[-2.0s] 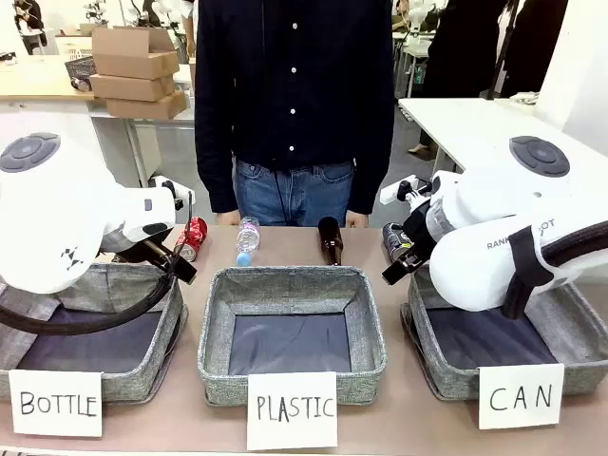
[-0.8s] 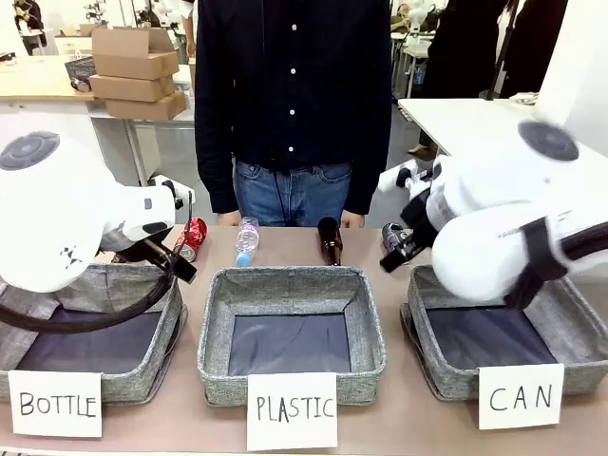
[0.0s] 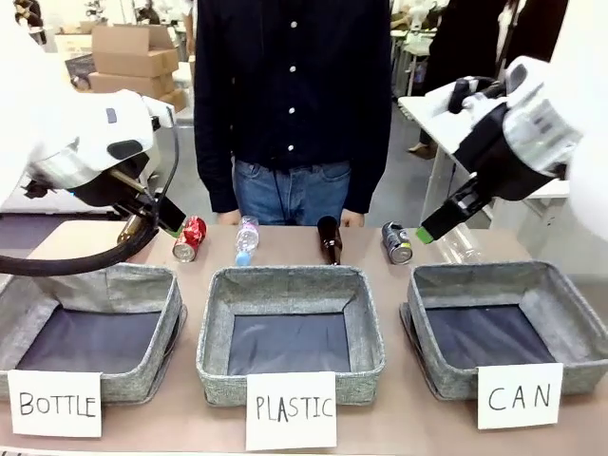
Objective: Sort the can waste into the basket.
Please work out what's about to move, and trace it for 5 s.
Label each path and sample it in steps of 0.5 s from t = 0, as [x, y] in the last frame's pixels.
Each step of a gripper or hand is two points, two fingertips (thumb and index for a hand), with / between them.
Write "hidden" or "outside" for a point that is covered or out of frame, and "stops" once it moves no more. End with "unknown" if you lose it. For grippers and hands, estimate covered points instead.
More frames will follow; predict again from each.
dark brown glass bottle: [331, 240] [331, 240] [331, 240] [331, 240] [319, 173] [304, 89] [289, 5] [281, 3] [205, 122] [84, 320] [98, 335]
hand on the left: [238, 228]/[231, 239] [238, 228]/[231, 239] [239, 227]/[231, 238] [237, 226]/[229, 238] [241, 222]/[234, 234] [247, 218]/[239, 230] [253, 213]/[245, 225] [263, 64]/[276, 72] [205, 123]/[202, 128] [102, 321]/[58, 322] [114, 288]/[59, 301]
hand on the right: [341, 227]/[348, 237] [337, 222]/[344, 232] [329, 214]/[336, 225] [318, 234]/[339, 244] [308, 174]/[323, 179] [297, 94]/[303, 93] [286, 13]/[283, 7] [292, 17]/[295, 2] [313, 95]/[318, 85] [345, 220]/[348, 227] [340, 220]/[344, 227]
robot's left gripper: [180, 231]/[136, 212] [73, 126]/[69, 148] outside outside outside outside/[5, 140] [117, 145]/[98, 173] outside outside outside outside
robot's right gripper: [457, 209]/[420, 235] [519, 193]/[512, 170] [579, 171]/[603, 108] [576, 183]/[598, 125] stops

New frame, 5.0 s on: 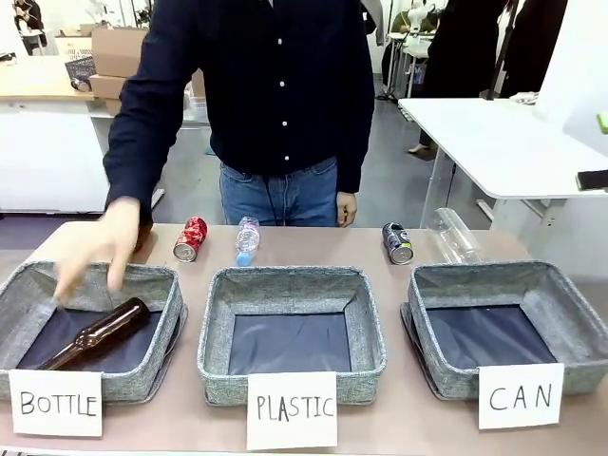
dark brown glass bottle: [98, 335] [106, 339] [113, 340] stops
small water bottle with blue cap: [247, 241] [247, 241] [247, 241] [247, 241] [247, 241] [254, 230] [269, 128] [283, 13] [283, 131] [267, 333] [265, 336]
hand on the left: [114, 288]/[59, 301] [229, 222]/[222, 234] [219, 228]/[213, 238] [232, 223]/[225, 234] [244, 219]/[237, 230] [268, 210]/[245, 222] [278, 125]/[257, 133] [291, 14]/[273, 10] [300, 126]/[277, 126] [290, 284]/[273, 299] [297, 118]/[325, 139]
robot's left gripper: outside outside [19, 125]/[25, 151] [141, 192]/[114, 202] [143, 193]/[116, 202] [177, 220]/[146, 225] [189, 226]/[157, 229] [201, 240]/[170, 243] [201, 247]/[183, 249] [200, 246]/[183, 247] [198, 241]/[182, 243]

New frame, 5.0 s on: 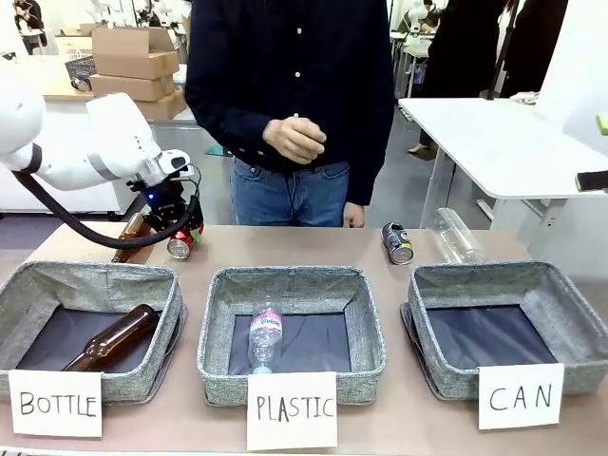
crushed red can: [185, 237] [144, 199] [55, 260] [147, 261] [240, 262] [332, 262] [424, 263] [503, 292] [529, 338] [515, 341] [515, 340]
large clear plastic bottle: [458, 240] [458, 240] [458, 240] [460, 224] [462, 208] [464, 192] [466, 176] [401, 109] [298, 19] [293, 14] [293, 16]
hand on the left: [297, 118]/[325, 139] [224, 224]/[218, 235] [227, 226]/[220, 237] [231, 226]/[224, 237] [234, 225]/[227, 237] [238, 225]/[231, 236] [241, 224]/[234, 236] stops
hand on the right: [345, 224]/[351, 233] [331, 222]/[337, 231] [329, 223]/[336, 232] [353, 210]/[364, 216] [377, 196]/[392, 200] [401, 182]/[420, 183] [425, 169]/[448, 167] [379, 101]/[403, 101] [286, 10]/[307, 10] [281, 7]/[300, 4] [282, 9]/[300, 7]
robot's left gripper: [198, 241]/[182, 243] [165, 207]/[156, 212] [55, 281]/[69, 273] [136, 261]/[148, 251] [369, 262]/[381, 245] [488, 264]/[490, 244] [486, 272]/[488, 253] [479, 287]/[482, 262] [470, 290]/[475, 255] [461, 270]/[457, 237] [351, 179]/[323, 159]
robot's right gripper: [577, 182]/[599, 123] [577, 182]/[599, 123] [578, 182]/[599, 123] outside outside outside outside outside outside outside outside

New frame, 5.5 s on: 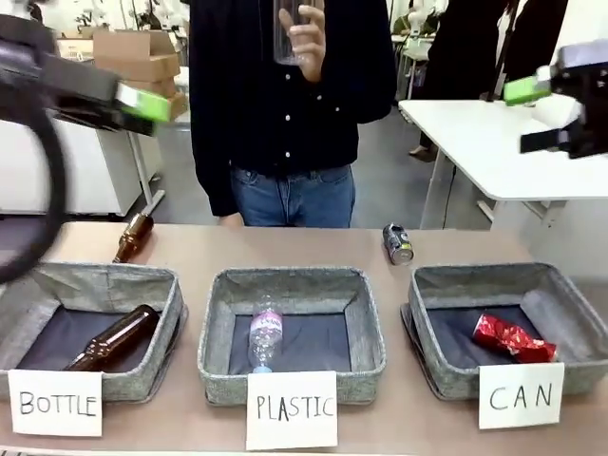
brown glass bottle: [133, 237] [133, 237] [133, 237] [133, 237] [133, 237] [133, 237] [133, 237] [133, 237] [133, 237] [261, 51] [262, 11]
small water bottle with blue cap: [265, 336] [265, 336] [265, 336] [249, 333] stops
large clear plastic bottle: [293, 17] [288, 153] [283, 290] [295, 329] [297, 335] stops
hand on the left: [242, 226]/[236, 237] [238, 224]/[232, 235] [235, 222]/[229, 233] [228, 223]/[221, 234] [223, 224]/[217, 234] [220, 224]/[214, 234] [219, 222]/[213, 233] [229, 209]/[226, 222] [149, 241]/[119, 243] [249, 45]/[257, 73] [249, 9]/[266, 22]
hand on the right: [282, 11]/[299, 9] [284, 135]/[304, 144] [286, 259]/[309, 279] [304, 238]/[324, 252] [315, 231]/[330, 243] [323, 227]/[333, 237] [330, 224]/[337, 233] [334, 225]/[341, 235] [344, 225]/[351, 235] stops
robot's left gripper: [154, 104]/[151, 120] outside/[17, 115] outside/[29, 101] outside/[24, 101] stops
robot's right gripper: [513, 144]/[501, 93] [453, 146]/[447, 82] [453, 146]/[447, 82] [453, 146]/[447, 82] [456, 147]/[423, 114] [483, 152]/[438, 146] [462, 158]/[420, 153] [433, 201]/[396, 196] [418, 240]/[384, 236] [410, 248]/[380, 244] [404, 251]/[387, 249]

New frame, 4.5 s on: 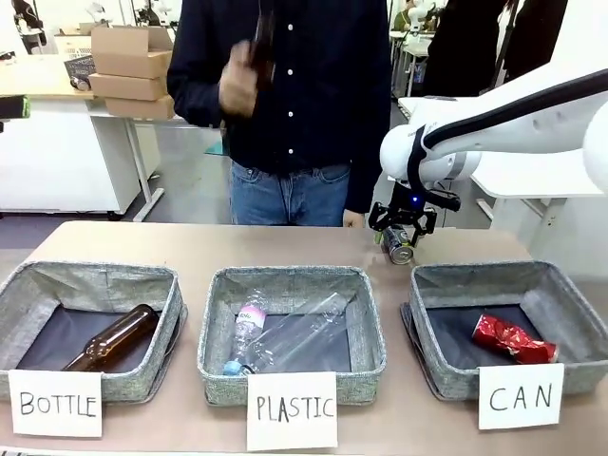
brown glass bottle: [261, 51] [262, 11] [180, 148] [77, 330] [78, 335] stops
black can: [397, 243] [398, 244] [401, 236] [406, 226] [483, 226] [531, 258] [526, 276] [528, 308] [526, 322] stops
hand on the left: [249, 45]/[257, 73] [249, 9]/[266, 22] [178, 147]/[168, 158] [89, 328]/[43, 340] [136, 245]/[112, 259] [227, 202]/[222, 213] [226, 226]/[219, 237] [225, 226]/[219, 237] [235, 226]/[228, 237] stops
hand on the right: [344, 226]/[351, 236] [343, 227]/[350, 236] [344, 225]/[350, 232] [346, 221]/[350, 227] [338, 223]/[343, 230] [328, 223]/[335, 232] [326, 223]/[333, 231] [332, 225]/[339, 233] [343, 226]/[350, 235] stops
robot's right gripper: [410, 248]/[380, 244] [404, 251]/[387, 249] [405, 250]/[390, 248] [409, 238]/[393, 236] [488, 219]/[467, 220] [532, 274]/[512, 274] [536, 265]/[496, 265] [534, 262]/[490, 260] [510, 250]/[472, 239] [486, 169]/[488, 111] [486, 156]/[501, 93]

